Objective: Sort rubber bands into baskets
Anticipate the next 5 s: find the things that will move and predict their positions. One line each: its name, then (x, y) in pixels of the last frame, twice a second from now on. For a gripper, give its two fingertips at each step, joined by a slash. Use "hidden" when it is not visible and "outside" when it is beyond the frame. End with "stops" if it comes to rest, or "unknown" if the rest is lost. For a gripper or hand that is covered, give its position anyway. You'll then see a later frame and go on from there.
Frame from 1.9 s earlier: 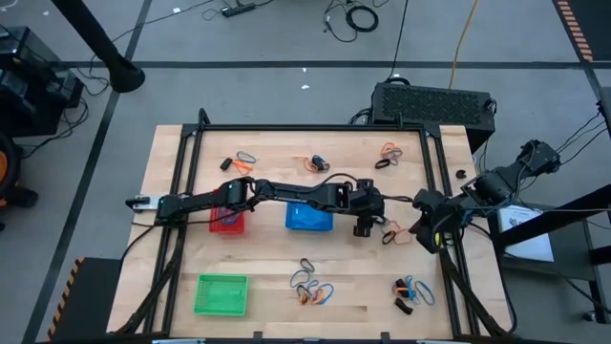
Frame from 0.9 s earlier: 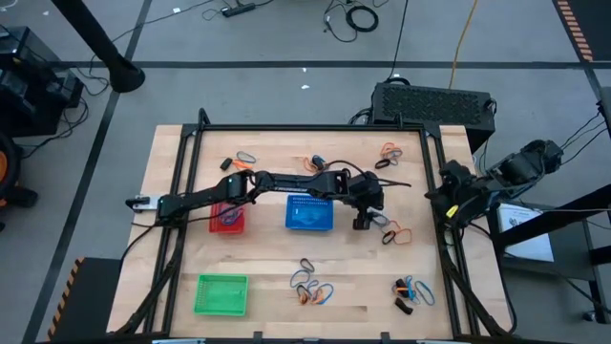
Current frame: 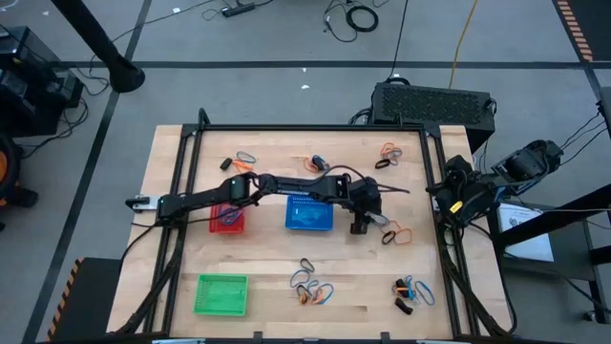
blue rubber band: (379, 221) (379, 221) (379, 221) (378, 217) (377, 213) (373, 207) (359, 195) (337, 185) (308, 175) (268, 165) (232, 182)
robot's left gripper: (375, 208)/(374, 219) (376, 208)/(375, 219) (379, 208)/(378, 218) (378, 212)/(378, 216) (380, 210)/(380, 211) (373, 200)/(373, 200) (368, 188)/(368, 188) (341, 179)/(341, 179) (305, 166)/(305, 166) (260, 160)/(260, 160) (232, 180)/(232, 180)
robot's right gripper: (426, 190)/(426, 190) (426, 190)/(426, 190) (426, 190)/(426, 190) (426, 188)/(426, 188) (422, 186)/(422, 186) (416, 186)/(416, 186) (395, 205)/(395, 205) (367, 202)/(367, 202) (318, 203)/(318, 203) (285, 201)/(285, 201) (263, 201)/(263, 201)

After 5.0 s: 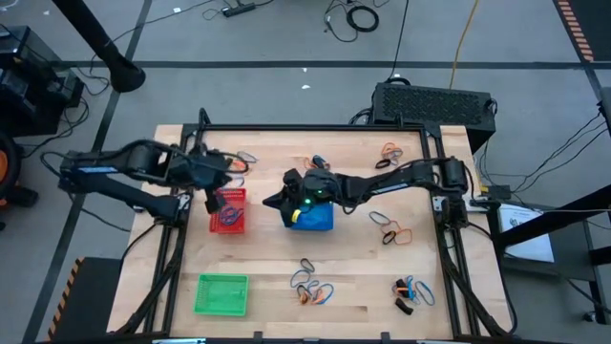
blue rubber band: (232, 182) hidden hidden hidden hidden hidden (230, 212) stops
robot's left gripper: (232, 180)/(232, 180) (230, 206)/(230, 206) (229, 207)/(230, 209) (231, 204)/(235, 211) (282, 211)/(282, 219) (323, 249)/(321, 258) (334, 279)/(332, 288) (335, 281)/(333, 289) (333, 282)/(331, 290) (329, 285)/(327, 292) (334, 280)/(334, 280)
robot's right gripper: (263, 201)/(263, 201) (280, 206)/(280, 206) (333, 220)/(333, 220) (362, 224)/(362, 224) (369, 233)/(369, 233) (367, 255)/(367, 255) (360, 270)/(360, 270) (354, 273)/(354, 273) stops

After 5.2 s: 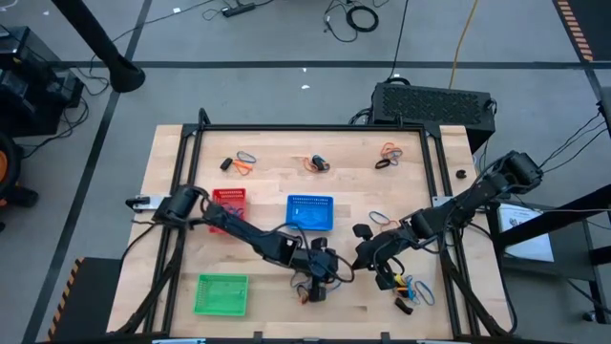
blue rubber band: (331, 283) (315, 261) (305, 248) hidden hidden (226, 217) stops
robot's left gripper: (338, 275)/(338, 275) (327, 262)/(327, 262) (291, 226)/(291, 226) (244, 206)/(244, 206) (221, 204)/(221, 204) (221, 202)/(225, 206) (229, 197)/(234, 204) (238, 191)/(243, 197) (250, 184)/(255, 190) stops
robot's right gripper: (351, 269)/(351, 269) (352, 269)/(352, 269) (345, 257)/(345, 257) (334, 231)/(334, 231) (329, 205)/(329, 205) (333, 181)/(333, 181) (366, 165)/(366, 165) (393, 150)/(393, 150) (393, 155)/(394, 154) (390, 158)/(396, 154) (394, 155)/(394, 155)

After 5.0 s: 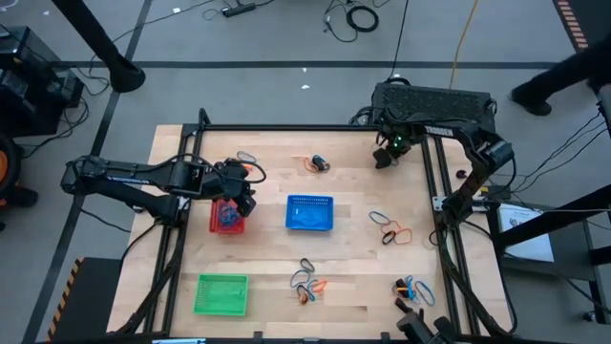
blue rubber band: hidden hidden hidden hidden hidden (358, 176) (346, 183) stops
robot's left gripper: (250, 185)/(255, 191) (260, 185)/(265, 192) (261, 185)/(266, 192) (263, 185)/(268, 192) (263, 187)/(268, 194) (291, 199)/(292, 206) (308, 204)/(311, 209) (304, 171)/(308, 176) (333, 171)/(336, 177) (344, 175)/(348, 181) (343, 179)/(345, 182)
robot's right gripper: (394, 155)/(394, 155) (395, 139)/(395, 139) (395, 158)/(395, 158) (397, 161)/(397, 161) (395, 159)/(396, 159) (365, 173)/(366, 173) (349, 185)/(350, 185) (358, 179)/(359, 178) (369, 168)/(371, 167) (383, 168)/(385, 167) (384, 168)/(386, 167)

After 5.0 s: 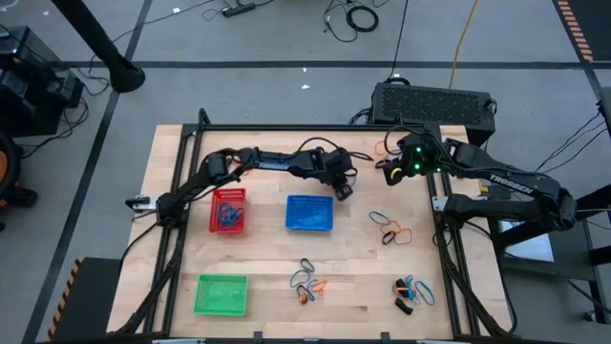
blue rubber band: (347, 183) (341, 189) (306, 196) hidden hidden hidden hidden hidden hidden hidden hidden
blue rubber band: (425, 292) (425, 292) (425, 292) (425, 292) (425, 292) (425, 292) hidden hidden hidden (395, 260) (372, 248)
robot's left gripper: (343, 179)/(345, 182) (347, 180)/(347, 180) (306, 197)/(306, 197) (249, 205)/(249, 205) (226, 199)/(226, 199) (224, 201)/(227, 203) (224, 200)/(232, 207) (226, 202)/(234, 209) (243, 206)/(249, 215) (292, 221)/(292, 230) (328, 227)/(328, 232)
robot's right gripper: (384, 168)/(386, 167) (384, 170)/(386, 169) (374, 196)/(375, 194) (375, 245)/(377, 244) (405, 276)/(406, 275) (417, 283)/(418, 279) (421, 295)/(424, 286) (425, 296)/(428, 287) (428, 290)/(428, 290) (414, 276)/(414, 276) (366, 244)/(366, 244)

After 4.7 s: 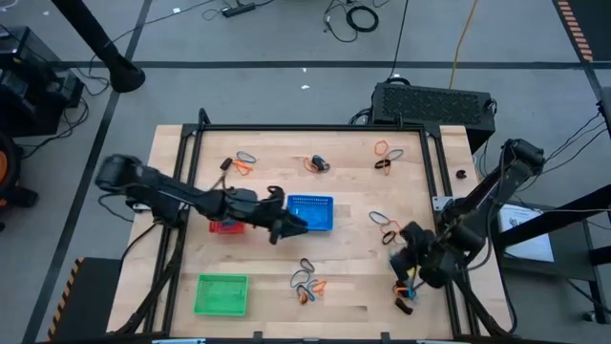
blue rubber band: (395, 260) (357, 240) (348, 233) (327, 224) (302, 214) (272, 208) hidden hidden hidden hidden (227, 208)
robot's left gripper: (309, 224)/(309, 230) (339, 229)/(339, 235) (347, 236)/(346, 242) (347, 242)/(347, 242) (336, 229)/(336, 229) (271, 212)/(271, 212) (224, 196)/(224, 196) (222, 205)/(223, 206) (219, 203)/(225, 210) (258, 217)/(262, 224) (296, 250)/(296, 260)
robot's right gripper: (392, 256)/(392, 256) (352, 237)/(352, 237) (345, 232)/(345, 232) (346, 231)/(346, 230) (352, 232)/(355, 228) (348, 224)/(353, 218) (332, 228)/(336, 223) (333, 232)/(336, 227) (333, 232)/(336, 227) (333, 235)/(336, 230) (338, 249)/(341, 243)

